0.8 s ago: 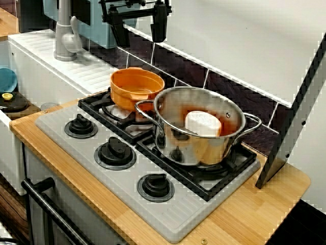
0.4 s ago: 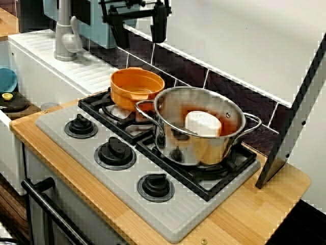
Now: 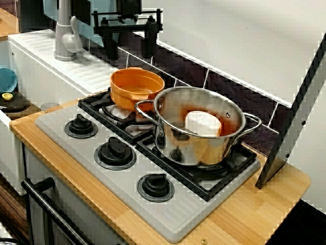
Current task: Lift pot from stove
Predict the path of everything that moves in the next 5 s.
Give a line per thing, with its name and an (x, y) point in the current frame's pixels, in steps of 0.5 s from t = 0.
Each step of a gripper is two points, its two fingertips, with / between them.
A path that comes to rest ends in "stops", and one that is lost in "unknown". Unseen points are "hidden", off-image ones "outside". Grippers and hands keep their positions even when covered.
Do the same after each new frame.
black robot gripper: (113, 59)/(148, 57) (112, 62)/(146, 63) (111, 66)/(143, 68) (111, 69)/(141, 74) (106, 60)/(137, 66) (100, 54)/(130, 60) (89, 69)/(120, 72) (85, 76)/(117, 75) (86, 78)/(118, 74) (90, 81)/(122, 74) (102, 90)/(132, 84)

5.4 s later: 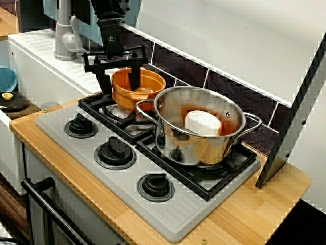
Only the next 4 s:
orange pot: (139, 89) (142, 95) (153, 85) hidden hidden hidden (185, 1) (189, 2) (192, 3)
steel pot with two handles: (198, 126) (198, 126) (201, 127) (204, 129) (206, 132) stops
white and orange toy sushi: (203, 125) (203, 125) (205, 126) (209, 128) (213, 130) stops
black robot gripper: (108, 94)/(134, 90) (111, 99)/(121, 95) (122, 90)/(131, 87) outside outside outside outside outside outside

